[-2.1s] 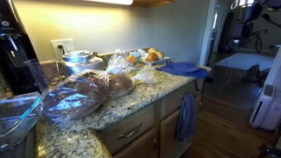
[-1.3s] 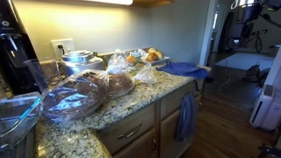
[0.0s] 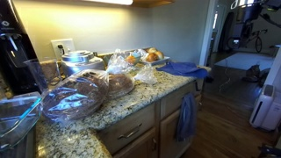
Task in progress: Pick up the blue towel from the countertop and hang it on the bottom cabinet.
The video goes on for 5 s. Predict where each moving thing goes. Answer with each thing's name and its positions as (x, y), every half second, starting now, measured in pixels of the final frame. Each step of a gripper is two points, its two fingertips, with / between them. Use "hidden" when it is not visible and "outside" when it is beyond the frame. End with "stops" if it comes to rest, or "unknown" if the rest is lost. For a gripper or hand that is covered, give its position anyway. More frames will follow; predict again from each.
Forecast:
gripper: (242, 46)/(235, 48) (233, 50)/(227, 53) (218, 53)/(211, 55) (207, 55)/(199, 57) (206, 55)/(198, 58) (198, 60)/(192, 62) (189, 63)/(183, 66) (184, 65)/(179, 67) (181, 66)/(177, 69) stops

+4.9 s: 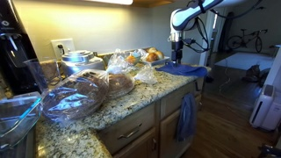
blue towel with hanging loop: (188, 69) (188, 69) (188, 69) (188, 68) (194, 63) (203, 68) (203, 68) (209, 75) (217, 83) (223, 88) (225, 90)
gripper: (179, 65)/(175, 67) (178, 67)/(176, 69) (177, 67)/(176, 68) (178, 64)/(177, 65) (187, 57)/(187, 57) (199, 62)/(199, 62) (199, 63)/(199, 63) (203, 67)/(203, 67) (215, 78)/(215, 77) (223, 82)/(222, 82) (223, 82)/(222, 82)

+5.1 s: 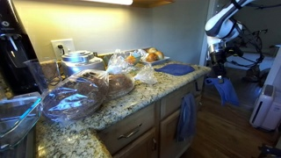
blue towel with hanging loop: (225, 90) (221, 94) (215, 96) (211, 96) (211, 95) (212, 96) stops
gripper: (223, 83)/(222, 83) (220, 88)/(219, 88) (214, 90)/(214, 90) (209, 90)/(209, 90) (210, 90)/(210, 89) (211, 90)/(210, 89) stops

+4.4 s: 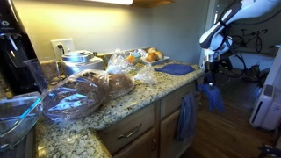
blue towel with hanging loop: (214, 97) (214, 97) (214, 97) (217, 98) (220, 98) (219, 96) (216, 94) (213, 95) (212, 96) (215, 97) (217, 97)
gripper: (213, 91)/(212, 90) (212, 91)/(212, 90) (212, 90)/(211, 90) (214, 91)/(213, 90) (220, 93)/(219, 92) (218, 89)/(217, 88) (214, 88)/(213, 88) (212, 90)/(211, 90) (211, 89)/(210, 89) (214, 91)/(213, 90) (217, 90)/(216, 90)

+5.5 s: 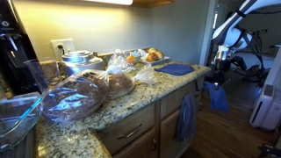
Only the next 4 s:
blue towel with hanging loop: (218, 97) (214, 96) (212, 99) (209, 101) (207, 102) (208, 104) (209, 106) (199, 107) (199, 108)
gripper: (217, 90)/(217, 90) (214, 90)/(213, 89) (213, 92)/(212, 91) (210, 94)/(210, 94) (208, 96)/(208, 95) (209, 97)/(208, 97) (211, 100)/(210, 99) (211, 100)/(209, 97) (213, 98)/(209, 93)

